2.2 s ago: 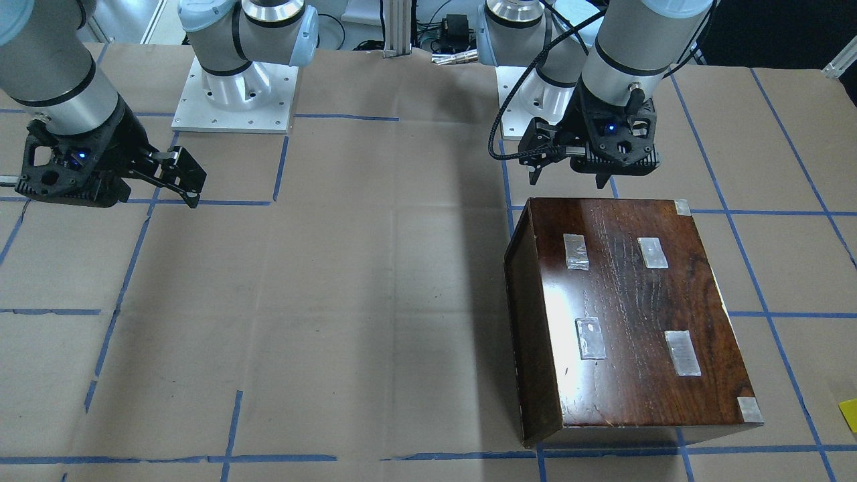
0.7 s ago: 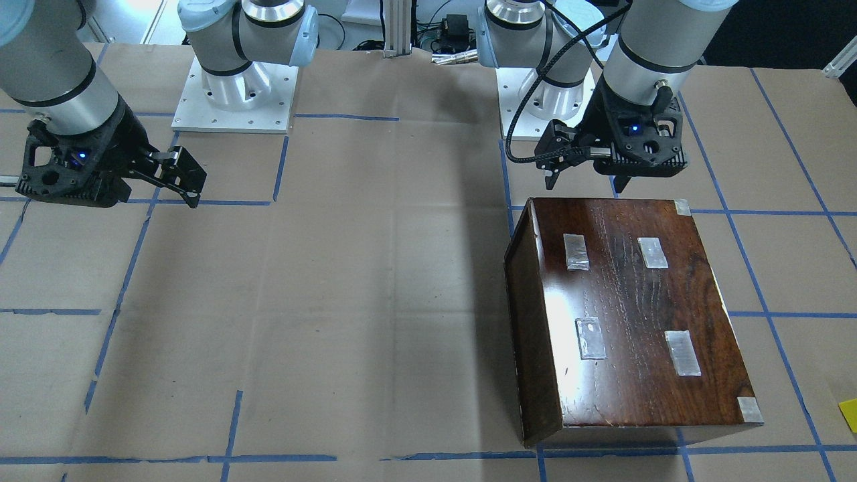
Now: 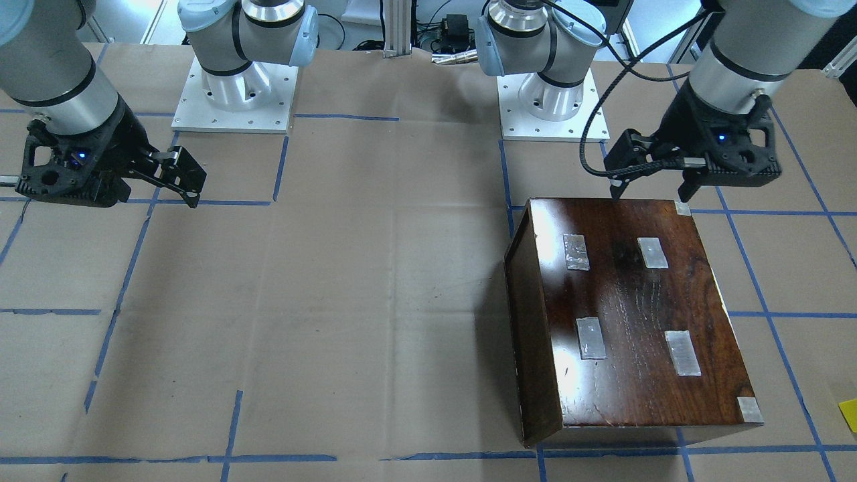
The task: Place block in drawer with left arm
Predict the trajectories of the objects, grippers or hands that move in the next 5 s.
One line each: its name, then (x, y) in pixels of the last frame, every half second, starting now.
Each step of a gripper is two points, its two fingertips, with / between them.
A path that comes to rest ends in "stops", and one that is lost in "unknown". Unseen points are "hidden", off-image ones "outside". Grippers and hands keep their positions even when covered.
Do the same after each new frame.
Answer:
robot's left gripper: (680, 198)/(618, 195) (768, 217)/(707, 215) (827, 257)/(769, 255) (816, 279)/(768, 272) (795, 295)/(753, 286) (770, 300)/(730, 290) (761, 305)/(723, 295) (754, 309)/(717, 300) (748, 313)/(712, 304) (752, 315)/(715, 307) (757, 321)/(719, 313)

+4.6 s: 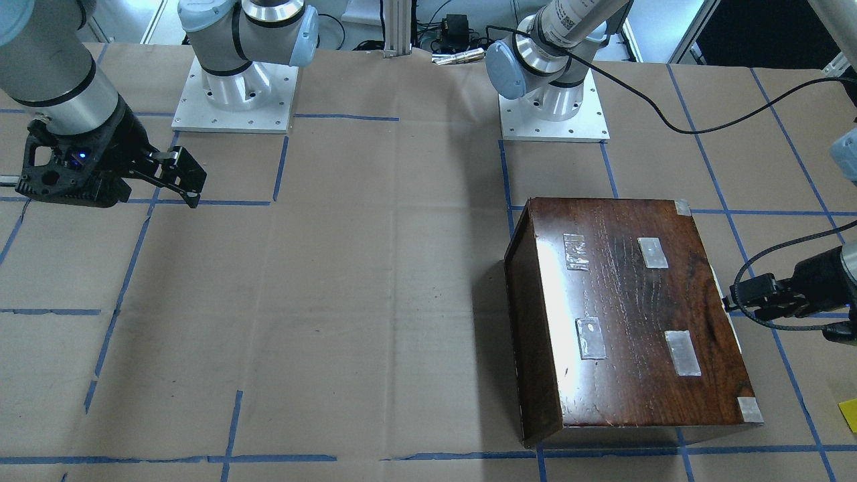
light wooden drawer: (640, 317) (645, 317) (652, 317) (662, 317) (673, 317) (688, 317) (698, 317) (707, 317) (716, 317) (725, 317) (727, 317)
robot's left gripper: (753, 317)/(716, 309) (758, 321)/(719, 313) (766, 320)/(727, 313) (775, 320)/(733, 313) (787, 316)/(745, 310) (806, 316)/(763, 311) (817, 324)/(773, 319) (826, 323)/(781, 319) (836, 318)/(791, 314) (846, 314)/(800, 311) outside/(832, 311)

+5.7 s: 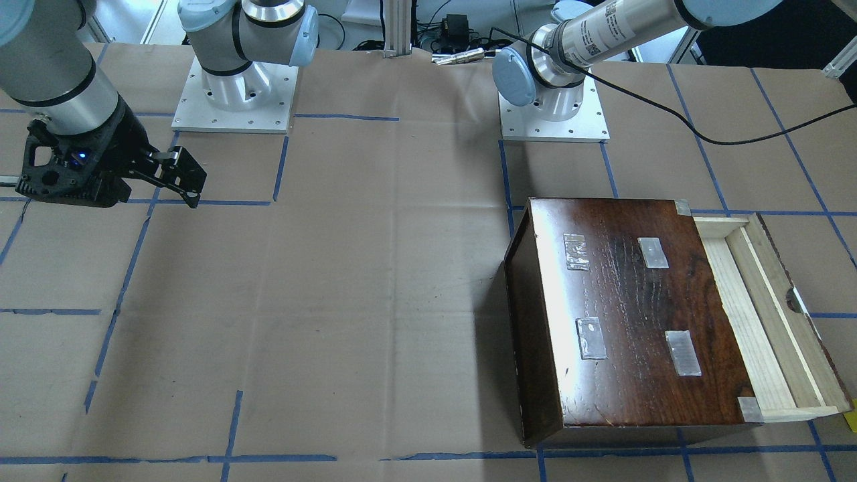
yellow block: (853, 415) (853, 415) (853, 415) (853, 415) (853, 415) hidden hidden hidden hidden (811, 278) (793, 290)
robot's left gripper: outside outside outside outside outside/(850, 421) outside/(854, 422) outside outside outside (848, 280)/(818, 281) (786, 298)/(756, 299)

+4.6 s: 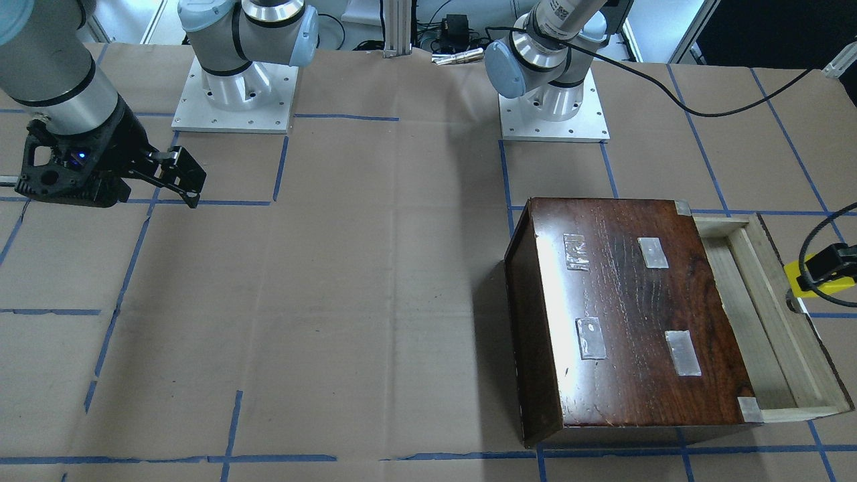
yellow block: (811, 278) (789, 292) (766, 306) (749, 317) stops
robot's left gripper: (834, 283)/(804, 284) (780, 301)/(750, 302) (771, 319)/(742, 319) (798, 314)/(745, 315) (811, 285)/(754, 287) (748, 241)/(691, 245) (666, 207)/(608, 211) (606, 188)/(546, 189) (594, 183)/(535, 185) stops

